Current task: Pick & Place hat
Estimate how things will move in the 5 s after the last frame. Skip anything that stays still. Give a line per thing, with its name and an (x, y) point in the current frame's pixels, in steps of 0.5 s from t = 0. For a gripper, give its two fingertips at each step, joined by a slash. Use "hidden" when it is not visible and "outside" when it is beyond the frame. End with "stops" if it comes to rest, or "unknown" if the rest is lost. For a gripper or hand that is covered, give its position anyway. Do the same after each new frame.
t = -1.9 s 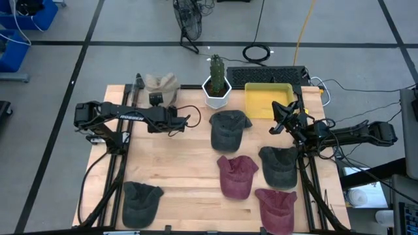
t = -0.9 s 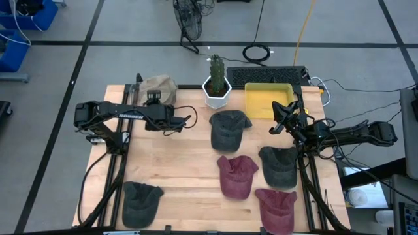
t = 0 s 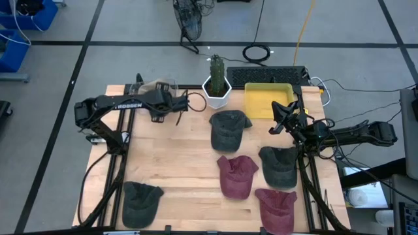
robot's left gripper: (159, 98)/(158, 100) (156, 100)/(156, 101) (153, 99)/(152, 99) (153, 101)/(153, 102) (155, 99)/(155, 100) (151, 101)/(151, 101) (155, 101)/(155, 104) (150, 95)/(150, 98) (154, 106)/(154, 109) (156, 105)/(156, 108) (152, 104)/(155, 115)

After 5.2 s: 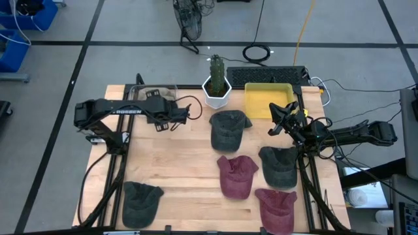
robot's left gripper: (153, 101)/(156, 114) (154, 90)/(157, 93) (155, 101)/(155, 101) (158, 105)/(159, 105) (156, 103)/(156, 103) (158, 91)/(159, 92) (180, 106)/(180, 107) (195, 123)/(195, 124) (194, 120)/(194, 124) (193, 114)/(194, 116) (193, 112)/(193, 112)
robot's right gripper: (270, 103)/(270, 103) (269, 103)/(269, 103) (269, 104)/(269, 104) (268, 104)/(268, 104) (268, 104)/(268, 104) (269, 103)/(269, 103) (268, 104)/(268, 104) (254, 113)/(254, 112) (241, 117)/(241, 116) (238, 117)/(239, 117) (230, 118)/(230, 118)

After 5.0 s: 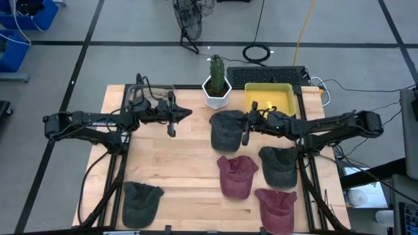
dark gray cap: (229, 130) (229, 130) (229, 130) (229, 130) (229, 130) (229, 130) (229, 130) (229, 130) (228, 130) (227, 130) (235, 123)
robot's left gripper: (193, 112)/(193, 112) (191, 114)/(191, 115) (184, 114)/(184, 116) (179, 105)/(179, 107) (180, 105)/(180, 107) (179, 102)/(179, 104) stops
robot's right gripper: (230, 118)/(230, 118) (229, 117)/(229, 116) (221, 122)/(222, 119) (225, 129)/(226, 125) (222, 130)/(222, 126) (224, 133)/(225, 128) (225, 133)/(227, 127) (224, 134)/(225, 128) (222, 135)/(223, 130) (223, 133)/(223, 133) (224, 127)/(224, 127)

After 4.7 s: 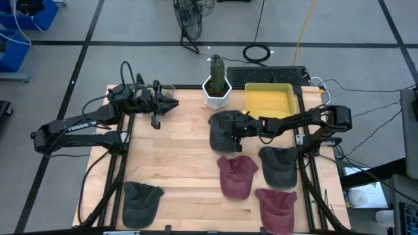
dark gray cap: (227, 131) (240, 119) (253, 107) (265, 98) (269, 99) (265, 98) (261, 99) (261, 102) (262, 102) (263, 102) (266, 103)
robot's right gripper: (222, 133)/(222, 133) (233, 118)/(233, 118) (252, 101)/(252, 101) (261, 96)/(261, 96) (266, 96)/(266, 96) (261, 94)/(261, 94) (262, 95)/(262, 93) (255, 102)/(257, 98) (249, 116)/(251, 109) (252, 112)/(255, 106) (265, 108)/(265, 107)

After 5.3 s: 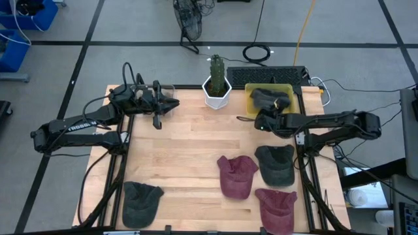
robot's right gripper: (271, 104)/(271, 104) (273, 106)/(273, 105) (273, 102)/(274, 101) (273, 101)/(276, 97) (269, 109)/(274, 104) (264, 112)/(269, 109) (261, 114)/(265, 111) (268, 108)/(270, 107) (271, 107)/(271, 107) (269, 110)/(269, 110) (265, 110)/(266, 110)

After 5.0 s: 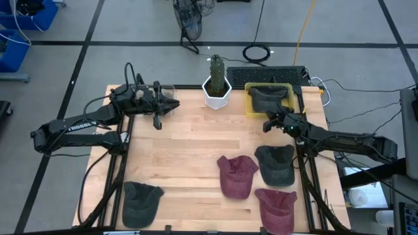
dark green cap: (276, 165) (276, 165) (276, 165) (276, 165) (276, 165) (276, 165) (276, 164) (276, 158) (276, 153) (273, 141) (266, 118)
robot's right gripper: (265, 110)/(266, 110) (255, 119)/(255, 119) (250, 128)/(250, 128) (241, 135)/(241, 135) (251, 149)/(251, 146) (270, 160)/(271, 153) (276, 166)/(278, 159) (277, 170)/(279, 163) (283, 165)/(283, 165) (272, 140)/(273, 139) (271, 111)/(271, 111)

